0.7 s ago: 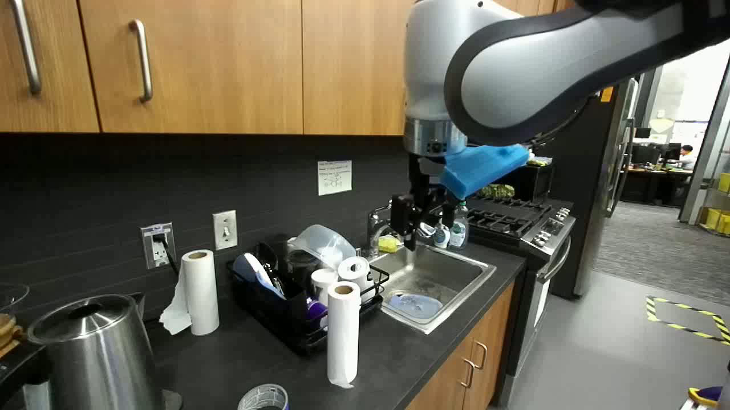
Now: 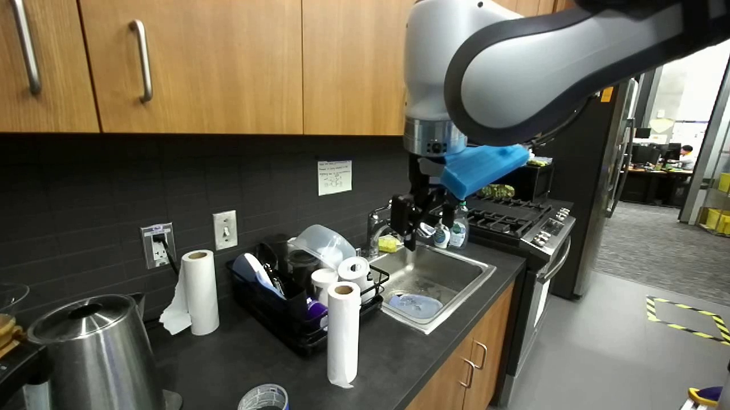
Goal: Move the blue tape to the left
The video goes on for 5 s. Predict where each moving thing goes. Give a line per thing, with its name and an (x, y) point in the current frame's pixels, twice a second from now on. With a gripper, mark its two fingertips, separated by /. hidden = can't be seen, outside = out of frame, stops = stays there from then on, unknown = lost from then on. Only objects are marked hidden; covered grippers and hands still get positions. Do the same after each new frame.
gripper: (445, 228)/(411, 248) (440, 227)/(405, 249) (403, 229)/(368, 256) (368, 251)/(335, 285) (357, 285)/(326, 325) (340, 294)/(307, 334) (326, 320)/(298, 350) (314, 356)/(309, 363) (317, 377)/(317, 378) (308, 384)/(308, 385) (306, 388)/(306, 389)

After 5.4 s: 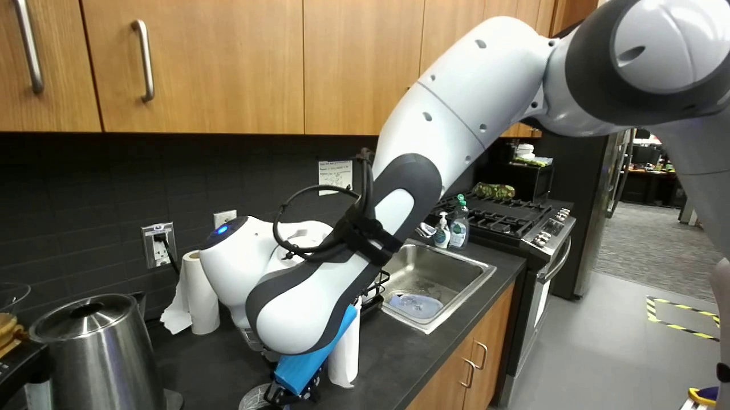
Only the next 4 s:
blue tape roll: (263, 402) (263, 402) (246, 404) (220, 407) (208, 408) stops
gripper: (316, 397)/(315, 398) (306, 400)/(306, 400) (283, 404)/(283, 405) (253, 400)/(253, 401) (223, 397)/(223, 397) (232, 378)/(232, 378) (268, 340)/(268, 340) (325, 322)/(324, 323) (368, 293)/(368, 293)

